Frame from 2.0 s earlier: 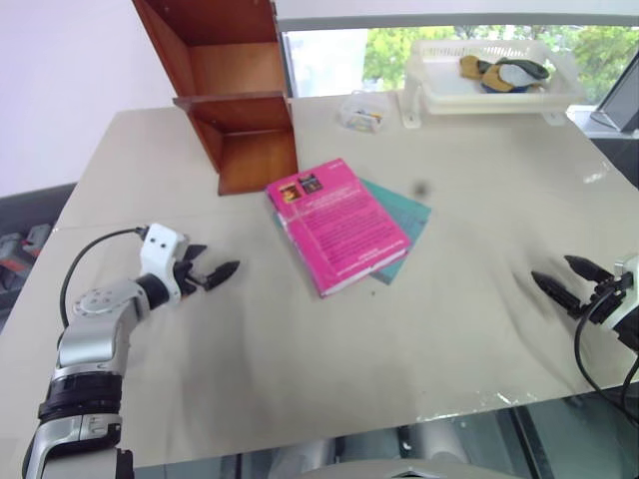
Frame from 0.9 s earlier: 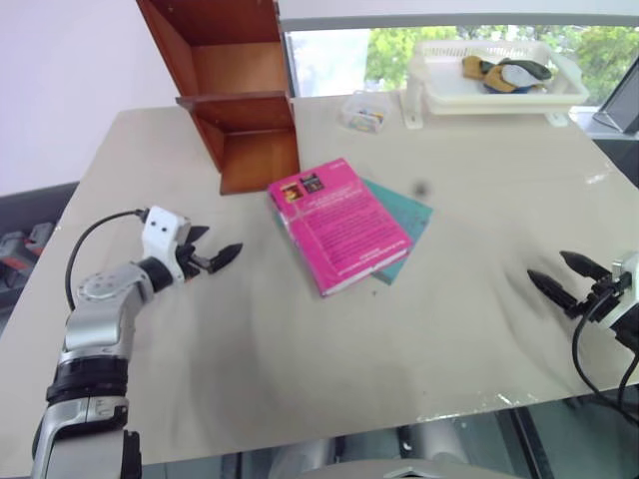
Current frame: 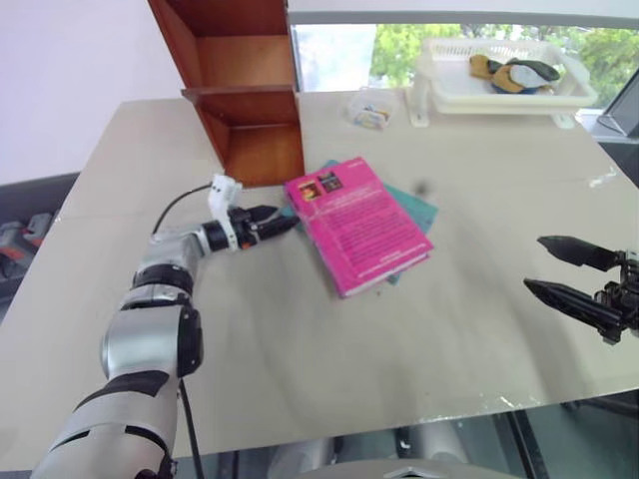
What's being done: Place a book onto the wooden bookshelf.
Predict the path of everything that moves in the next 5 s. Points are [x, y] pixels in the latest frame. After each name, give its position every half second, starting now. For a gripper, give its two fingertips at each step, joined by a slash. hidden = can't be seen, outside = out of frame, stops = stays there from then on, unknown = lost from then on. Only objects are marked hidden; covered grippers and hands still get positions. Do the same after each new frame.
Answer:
pink hardcover book: [356, 224] [377, 225] [375, 226] [377, 226] [379, 226] [388, 227] [384, 231] [387, 228] [389, 226] [395, 223] [400, 220]
left gripper: [279, 209]/[301, 219] [304, 212]/[321, 222] [268, 214]/[284, 225] [284, 237]/[287, 245] [340, 253]/[338, 273] [364, 235]/[361, 260] [366, 244]/[361, 258] [346, 240]/[342, 251] [334, 241]/[332, 250] [355, 235]/[352, 250] [376, 230]/[372, 249]
right gripper: [537, 239]/[523, 281] [550, 249]/[534, 290] [553, 249]/[538, 292] [554, 245]/[542, 292] [555, 242]/[548, 295] [558, 246]/[548, 299] [554, 253]/[543, 306] [558, 246]/[545, 296] [561, 241]/[547, 287] stops

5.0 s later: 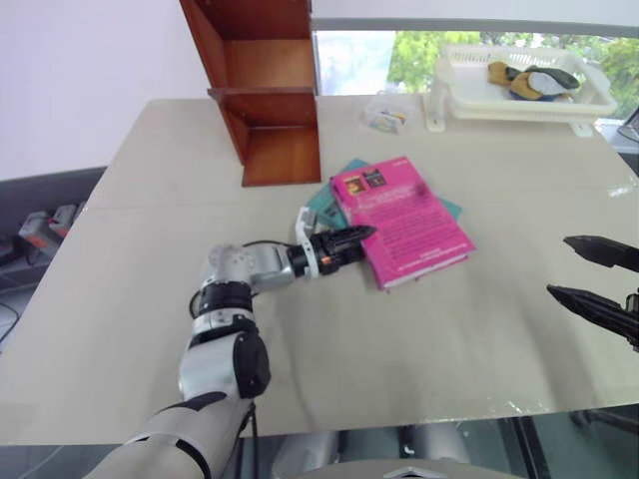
pink hardcover book: [400, 220] [403, 230] [404, 176] [404, 112] [388, 65] [376, 62] [349, 10] [287, 44] [258, 54] [256, 67] [260, 71]
left gripper: [376, 230]/[372, 249] [371, 243]/[367, 255] [372, 206]/[367, 211] [362, 146]/[356, 140] [340, 88]/[335, 73] [335, 78]/[331, 62] [321, 32]/[319, 12] [280, 57]/[278, 37] [264, 67]/[262, 45] [251, 83]/[246, 50] [237, 91]/[230, 47]
right gripper: [563, 239]/[546, 287] [563, 237]/[548, 284] [609, 202]/[608, 246] outside outside outside outside outside outside outside outside

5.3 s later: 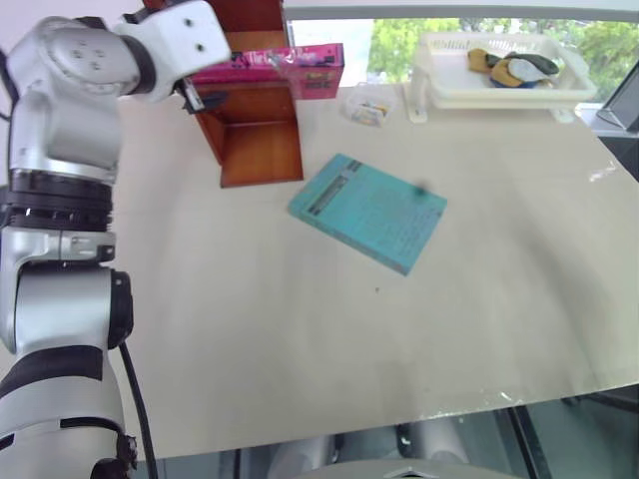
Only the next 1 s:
left gripper: [229, 96]/[220, 45] [219, 150]/[236, 150] [217, 223]/[246, 242]

